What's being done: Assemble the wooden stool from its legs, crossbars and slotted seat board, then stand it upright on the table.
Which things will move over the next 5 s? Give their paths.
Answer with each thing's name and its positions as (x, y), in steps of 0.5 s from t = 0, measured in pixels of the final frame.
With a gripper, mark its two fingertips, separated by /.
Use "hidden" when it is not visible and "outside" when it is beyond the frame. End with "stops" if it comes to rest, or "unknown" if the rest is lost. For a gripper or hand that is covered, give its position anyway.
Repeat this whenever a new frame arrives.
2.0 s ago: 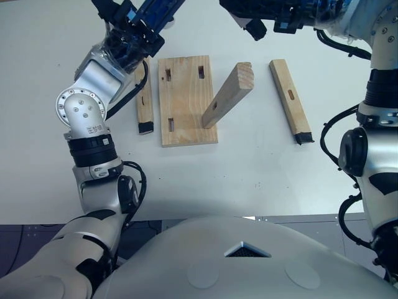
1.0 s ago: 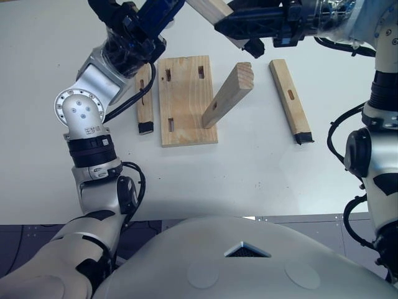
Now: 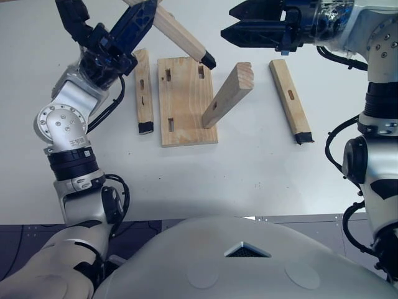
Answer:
wooden leg with circle mark: (159, 17) (124, 47) (118, 70) (117, 72) (116, 74) (114, 75) (121, 73) (126, 74) (124, 76) (124, 80) (124, 83)
wooden crossbar with black tape: hidden (181, 35) (170, 64) (170, 69) (170, 74) (170, 78) (175, 82) (181, 87) (180, 89) (180, 91) (180, 93)
left gripper: (148, 0)/(157, 0) (141, 55)/(155, 62) (132, 76)/(147, 84) (130, 78)/(147, 88) (129, 80)/(147, 92) (127, 82)/(146, 96) (133, 80)/(151, 96) (138, 82)/(156, 99) (136, 85)/(155, 101) (135, 88)/(155, 104) (134, 91)/(155, 107)
right gripper: (229, 12)/(220, 33) (244, 9)/(233, 26) (245, 14)/(234, 32) (247, 16)/(235, 34) (248, 18)/(237, 36) (250, 21)/(239, 37) (248, 24)/(237, 42) (248, 26)/(237, 42) (248, 31)/(238, 51) (243, 46)/(239, 74) (238, 60)/(240, 96)

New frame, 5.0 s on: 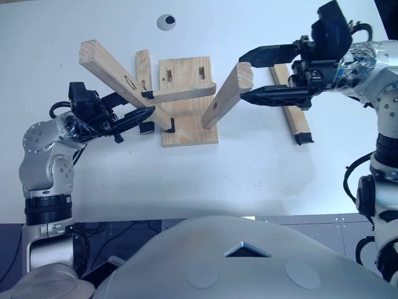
plain wooden leg: (229, 95) (230, 89) (232, 83) (232, 82) (231, 83) stops
wooden leg with circle mark: (124, 83) (124, 87) (125, 91) (130, 90) (127, 90) (129, 88) (132, 91) (133, 90) (132, 90) (129, 89) (128, 93)
wooden crossbar with black tape: (180, 93) (181, 94) (182, 95) (185, 97) (183, 98) (185, 97) (185, 99) (186, 98) (185, 98) (183, 99) (183, 102)
left gripper: (134, 91)/(155, 107) (135, 94)/(157, 110) (136, 98)/(158, 112) (139, 97)/(162, 112) (136, 97)/(159, 113) (138, 94)/(161, 111) (139, 96)/(162, 112) (140, 95)/(163, 111) (140, 96)/(162, 112) (142, 104)/(161, 121) (124, 102)/(138, 133)
right gripper: (238, 60)/(240, 96) (244, 51)/(241, 84) (250, 42)/(241, 72) (250, 40)/(240, 69) (248, 42)/(238, 72) (248, 42)/(238, 72) (248, 43)/(237, 72) (248, 44)/(238, 73) (248, 44)/(237, 74) stops

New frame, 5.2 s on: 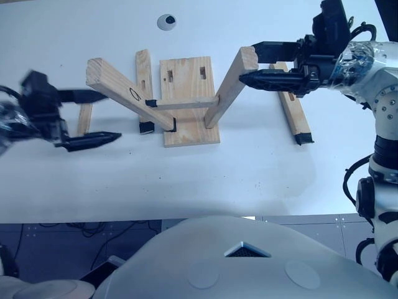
slotted wooden seat board: (190, 102) (190, 102) (190, 102) (189, 101) (188, 101) (188, 102) (186, 104) (183, 104) (179, 105) stops
plain wooden leg: (231, 87) (231, 87) (231, 87) (230, 87) (229, 87) (227, 89) (224, 93) (219, 94) (212, 91) (210, 91) (208, 92)
wooden leg with circle mark: (128, 93) (127, 94) (126, 93) (125, 89) (124, 85) (121, 85) (117, 87) (113, 87) (110, 89) (109, 90) (108, 93)
wooden crossbar with black tape: (183, 103) (182, 103) (181, 103) (180, 101) (179, 100) (177, 101) (173, 104) (169, 103) (166, 103) (164, 103) (163, 105)
left gripper: (110, 95)/(122, 135) (193, 0)/(200, 77) (210, 66)/(208, 113) (208, 82)/(208, 110) (207, 95)/(208, 107) (204, 95)/(205, 108) (200, 101)/(201, 112) (197, 100)/(198, 111) (193, 98)/(195, 110) (194, 98)/(196, 110) (197, 90)/(198, 107)
right gripper: (250, 47)/(239, 78) (250, 47)/(238, 78) (249, 47)/(237, 78) (248, 48)/(236, 79) (247, 49)/(235, 80) (245, 51)/(233, 83) (240, 55)/(228, 88) (234, 57)/(221, 89) (226, 52)/(212, 85) (222, 52)/(209, 85) (220, 54)/(206, 87)

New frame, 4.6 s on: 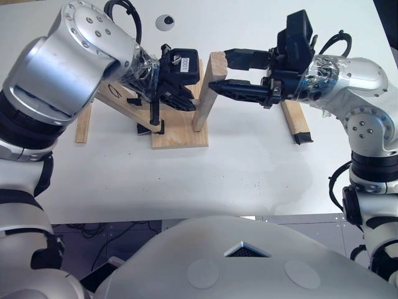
slotted wooden seat board: (178, 105) (177, 105) (176, 105) (176, 105) (176, 105) (176, 105) (175, 105) (175, 105) (179, 100) (187, 112) (196, 122)
plain wooden leg: (210, 91) (208, 93) (207, 93) (208, 95) (208, 95) (208, 94) (208, 93) (207, 94) (211, 89) (234, 72) (254, 58)
wooden leg with circle mark: (109, 90) (107, 94) (106, 96) (107, 98) (109, 97) (111, 94) (111, 91) (116, 103) (124, 93) (185, 113) (241, 128)
wooden crossbar with black tape: (164, 103) (162, 105) (162, 107) (162, 108) (163, 107) (164, 106) (164, 105) (165, 110) (170, 102) (208, 98) (241, 95)
wooden leg with black tape and dark streak: (143, 92) (142, 93) (142, 93) (142, 93) (142, 93) (142, 93) (141, 93) (141, 94) (144, 93) (136, 92) (128, 92)
left gripper: (194, 98)/(196, 110) (198, 88)/(199, 106) (188, 33)/(195, 51) (96, 27)/(115, 55) (62, 58)/(92, 95) (85, 72)/(117, 106) (85, 73)/(113, 98) (95, 90)/(121, 113) (116, 88)/(139, 104) (169, 107)/(183, 129) (200, 115)/(210, 146)
right gripper: (222, 52)/(208, 85) (219, 55)/(206, 87) (218, 56)/(205, 89) (220, 59)/(206, 91) (221, 59)/(207, 92) (220, 57)/(207, 90) (220, 56)/(207, 89) (219, 59)/(206, 92) (223, 54)/(210, 88) (247, 24)/(224, 57) (283, 0)/(248, 21)

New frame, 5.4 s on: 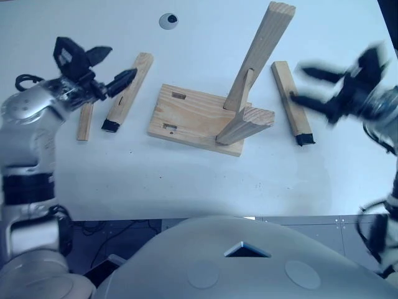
slotted wooden seat board: (198, 120) (197, 120) (205, 110) (216, 109) stops
plain wooden leg: (258, 57) (256, 56) (211, 34) (175, 39) (176, 39) (177, 39) (180, 39) (176, 39) stops
wooden leg with circle mark: (246, 125) (244, 125) (272, 53) (246, 34) (247, 34) (246, 35) (250, 34) (247, 34) stops
wooden crossbar with black tape: (245, 93) (243, 93) (236, 48) (211, 40) (212, 40) (212, 41) (216, 41) (213, 40) stops
plain wooden crossbar: (84, 118) (84, 118) (84, 118) (84, 118) (84, 118) (84, 119) (35, 48) hidden hidden hidden (314, 35)
left gripper: (113, 49)/(137, 69) (150, 44)/(167, 70) (164, 72)/(177, 97) (174, 94)/(189, 116) (78, 118)/(103, 122) (73, 129)/(92, 130) (28, 69)/(48, 69) (142, 11)/(159, 11) (187, 0)/(224, 0) (189, 0)/(222, 12) (91, 0)/(126, 3)
right gripper: (300, 69)/(290, 97) (236, 164)/(239, 196) (235, 117)/(224, 141) (240, 84)/(220, 110) (277, 69)/(252, 89) (288, 62)/(261, 81) (301, 28)/(271, 42) outside outside outside (321, 14)/(310, 14)

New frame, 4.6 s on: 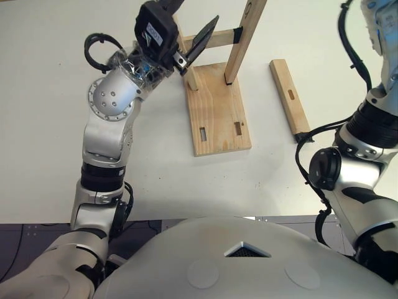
wooden leg with black tape: (291, 101) (291, 101) (290, 103) (288, 106) (288, 109) (292, 111) (293, 108) (291, 102) (333, 16) (283, 24) (263, 32)
plain wooden crossbar: hidden (314, 35) (311, 54) (308, 73) (306, 86) (310, 89) (312, 86) (312, 79) hidden hidden hidden
left gripper: (188, 0)/(219, 16) (67, 0)/(103, 0) (74, 2)/(107, 0) (81, 4)/(111, 0) (88, 2)/(117, 0) (83, 13)/(110, 6) (77, 16)/(103, 7) (77, 8)/(101, 0) (168, 0)/(192, 0) (228, 0)/(255, 0) (230, 0)/(252, 0)
right gripper: outside (321, 14)/(310, 14) (317, 34)/(307, 35) (313, 55)/(304, 56) (312, 70)/(303, 70) (322, 80)/(305, 85) (320, 95)/(301, 102) (307, 111)/(292, 116) (345, 0)/(326, 0) (292, 8)/(284, 22) (272, 19)/(268, 36)

